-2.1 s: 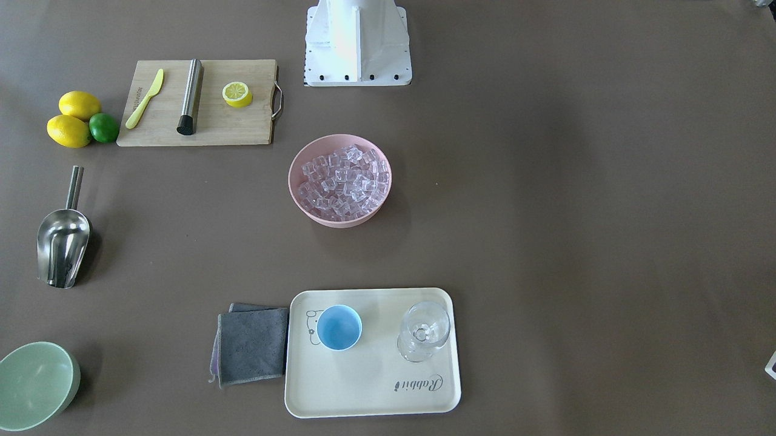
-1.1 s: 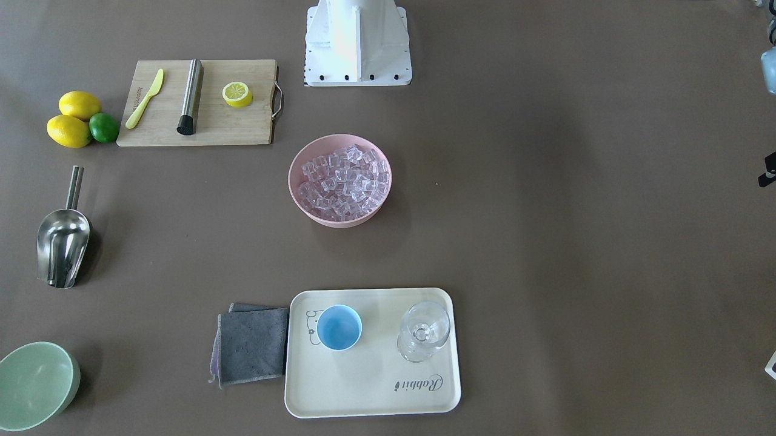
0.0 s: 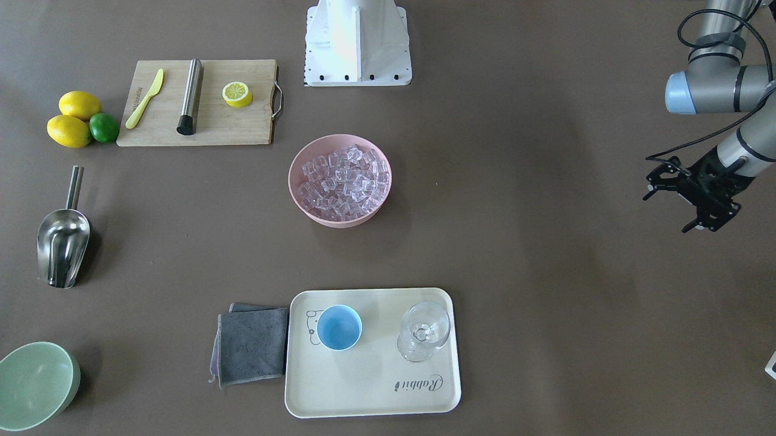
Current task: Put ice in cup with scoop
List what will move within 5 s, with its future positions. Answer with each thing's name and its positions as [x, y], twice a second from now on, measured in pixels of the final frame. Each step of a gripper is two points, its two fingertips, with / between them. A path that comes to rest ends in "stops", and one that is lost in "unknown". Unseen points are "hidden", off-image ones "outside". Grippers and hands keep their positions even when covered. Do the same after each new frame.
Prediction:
robot's left gripper: [670, 228]/[636, 199] [614, 221]/[587, 188] [542, 209]/[524, 172] [490, 198]/[479, 161] [453, 195]/[444, 161] [426, 198]/[419, 165] [405, 194]/[401, 161] [399, 206]/[393, 172] [407, 216]/[400, 182] [407, 214]/[398, 179] [399, 219]/[391, 184]
robot's right gripper: outside outside [0, 171]/outside [37, 176]/outside [66, 180]/[20, 179] [88, 186]/[44, 185] [94, 190]/[52, 187] [94, 185]/[57, 182] [92, 185]/[70, 183] [88, 185]/[79, 184] [90, 176]/[80, 176]

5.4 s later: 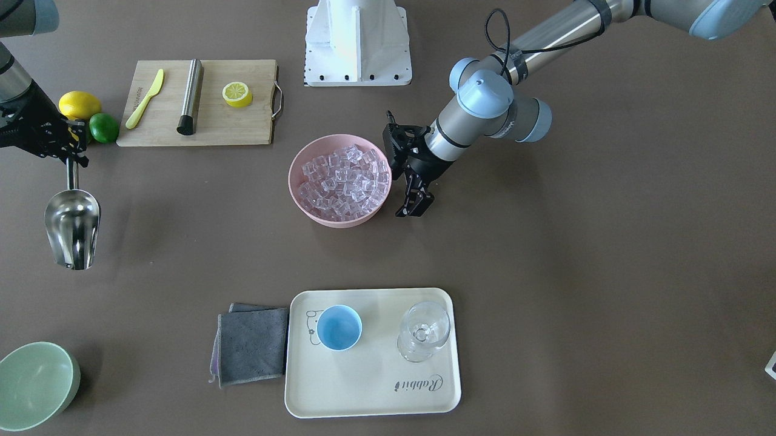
metal scoop: [73, 219] [76, 212] [80, 205] [115, 186] [157, 166] [198, 146] [232, 149] [266, 155] [286, 156] [291, 154] [296, 154]
robot's right gripper: [85, 165]/[75, 167] [65, 161]/[53, 166] [49, 158]/[37, 164] [68, 122]/[56, 130] [123, 125]/[114, 134] [136, 102]/[128, 110] [167, 102]/[160, 110] [212, 111]/[207, 120] [227, 114]/[222, 123] [235, 115]/[231, 124] [242, 114]/[239, 123]

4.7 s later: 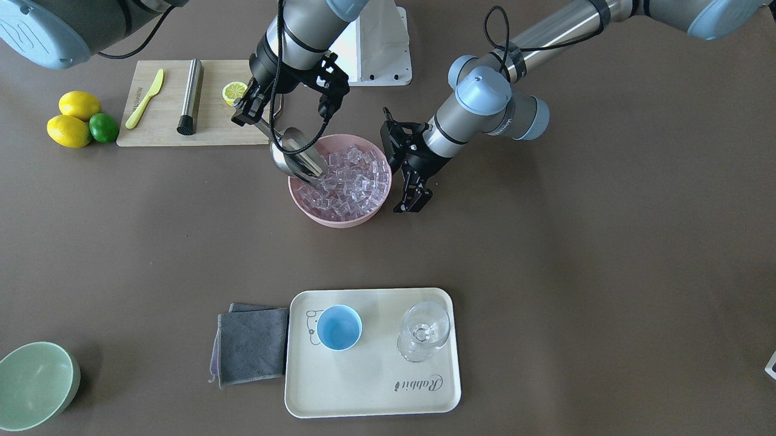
metal scoop: [293, 153] [298, 154] [303, 159] [309, 164] [315, 168] stops
clear ice cube: [341, 182] [342, 182] [344, 182] [348, 182] [351, 181] stops
clear ice cube: [329, 185] [329, 185] [333, 186] [338, 187] [343, 187] [347, 185] [348, 184] [347, 183] [346, 184] stops
robot's right gripper: [240, 115]/[237, 123] [242, 116]/[239, 125] [252, 128]/[250, 137] [261, 139]/[259, 147] [261, 144]/[259, 152] [265, 151]/[263, 158] [268, 152]/[266, 159] [264, 157]/[262, 164] stops

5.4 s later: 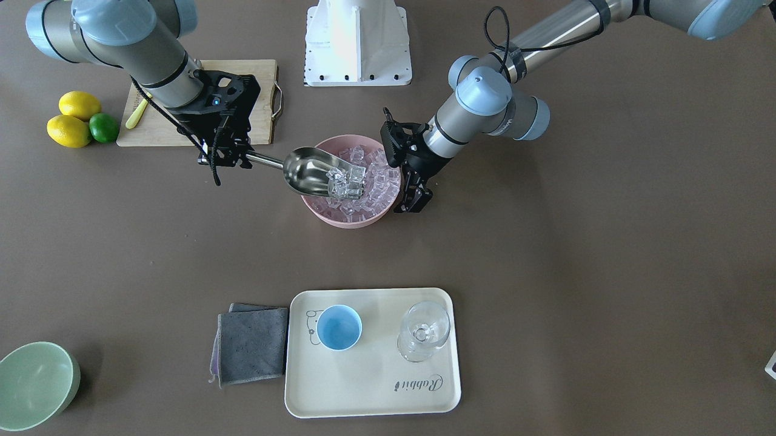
metal scoop: [316, 172] [294, 204] [272, 236] [260, 263] [269, 281] [275, 289] [277, 285] [277, 285] [281, 288] [245, 287] [189, 284]
clear ice cube: [355, 179] [333, 219] [310, 259] [297, 292] [307, 308] [312, 318] [315, 319] [338, 325] [344, 328] stops
clear ice cube: [338, 184] [314, 222] [290, 259] [276, 290] [284, 306] [289, 314] [292, 312] [298, 316] [319, 359] [327, 383] [327, 392]
robot's left gripper: [394, 215]/[384, 181] [394, 215]/[385, 180] [419, 209]/[409, 174] [425, 202]/[415, 165] [461, 191]/[448, 151] [531, 191]/[510, 151] [675, 200]/[633, 165] [775, 164]/[728, 140] outside/[771, 141] stops
robot's right gripper: [253, 158]/[250, 167] [234, 164]/[229, 174] [215, 183]/[207, 192] [216, 212]/[206, 220] [223, 225]/[213, 233] [233, 230]/[223, 238] [227, 224]/[217, 233] [227, 221]/[216, 229] [224, 224]/[213, 233] [233, 217]/[223, 225] [194, 204]/[183, 213]

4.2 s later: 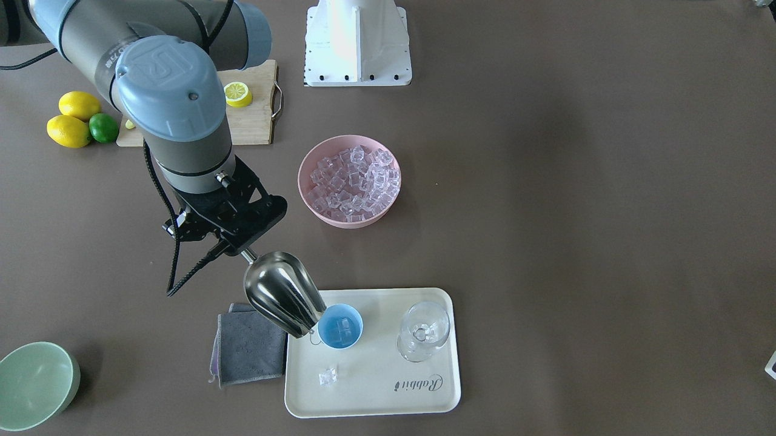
metal scoop: [283, 289] [227, 286] [171, 282] [89, 277] hidden hidden hidden [2, 252] stops
clear ice cube: [327, 377] [327, 386] [326, 395] stops
robot's left gripper: outside/[775, 143] outside/[775, 146] outside/[772, 147] outside/[771, 146] outside/[770, 146] outside/[774, 151] outside stops
robot's right gripper: [227, 224]/[216, 233] [228, 213]/[218, 222] [166, 202]/[154, 210] [85, 200]/[71, 204] [3, 185]/outside outside outside [6, 189]/outside [13, 189]/outside [24, 186]/outside outside

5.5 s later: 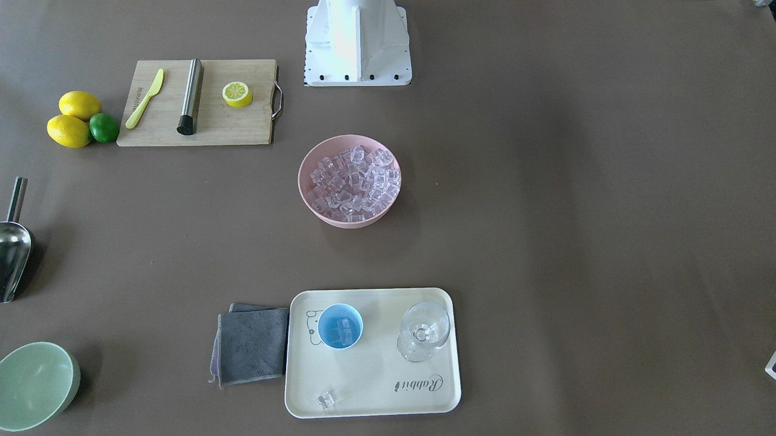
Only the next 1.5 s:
robot's left gripper: outside/[772, 156] outside/[774, 157] outside outside

